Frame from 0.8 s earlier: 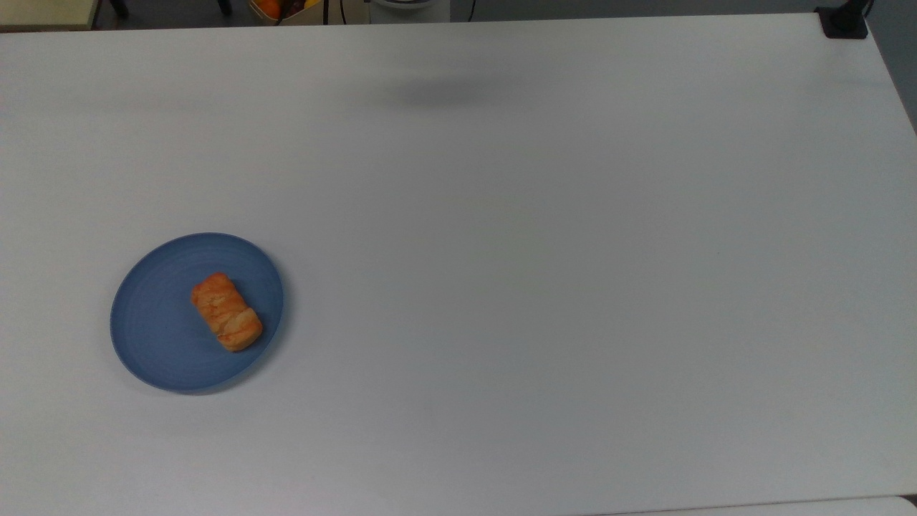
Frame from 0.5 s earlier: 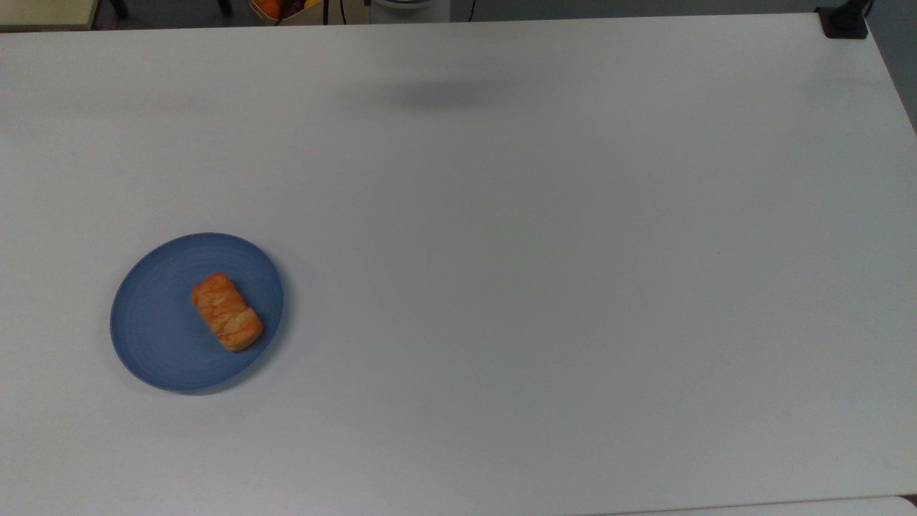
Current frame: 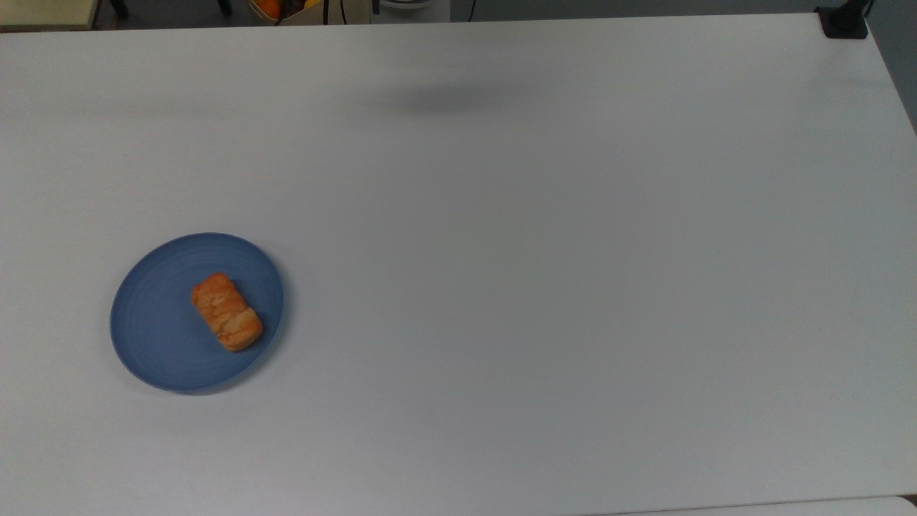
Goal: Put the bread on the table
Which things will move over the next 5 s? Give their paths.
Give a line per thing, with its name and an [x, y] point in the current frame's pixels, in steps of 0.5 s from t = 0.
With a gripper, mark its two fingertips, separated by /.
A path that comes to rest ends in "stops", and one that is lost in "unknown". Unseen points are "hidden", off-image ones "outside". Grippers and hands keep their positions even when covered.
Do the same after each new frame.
golden bread pastry: [226, 312] [226, 312] [226, 312] [226, 312] [226, 312] [226, 312] [228, 313] [227, 315] [208, 301] [175, 260] [147, 212]
gripper: [295, 3]/[372, 10] [267, 60]/[347, 60] [187, 142]/[268, 137] [147, 241]/[225, 237] [165, 288]/[238, 285] [183, 311]/[253, 308] [204, 321]/[251, 318] [217, 323]/[239, 322] [201, 315]/[222, 314] [159, 265]/[183, 266] [144, 231]/[169, 232]

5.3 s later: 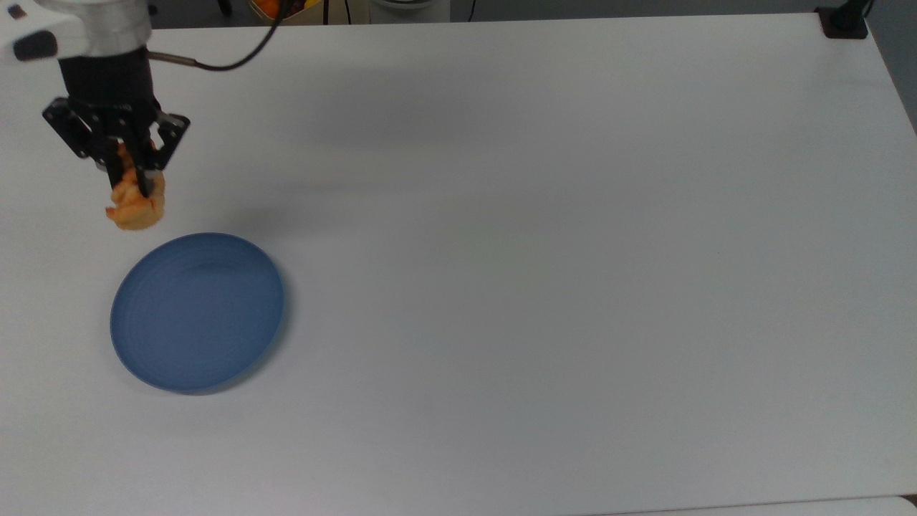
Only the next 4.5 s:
golden bread pastry: [133, 183] [123, 116] [147, 100] [174, 112] [182, 118] stops
gripper: [123, 190]/[147, 194] [107, 116]/[129, 122] [136, 91]/[154, 97] [169, 119]/[186, 124] [166, 114]/[194, 123] [154, 106]/[206, 124] [138, 96]/[197, 114] [240, 84]/[312, 91] [341, 56]/[417, 51] [332, 30]/[410, 27]

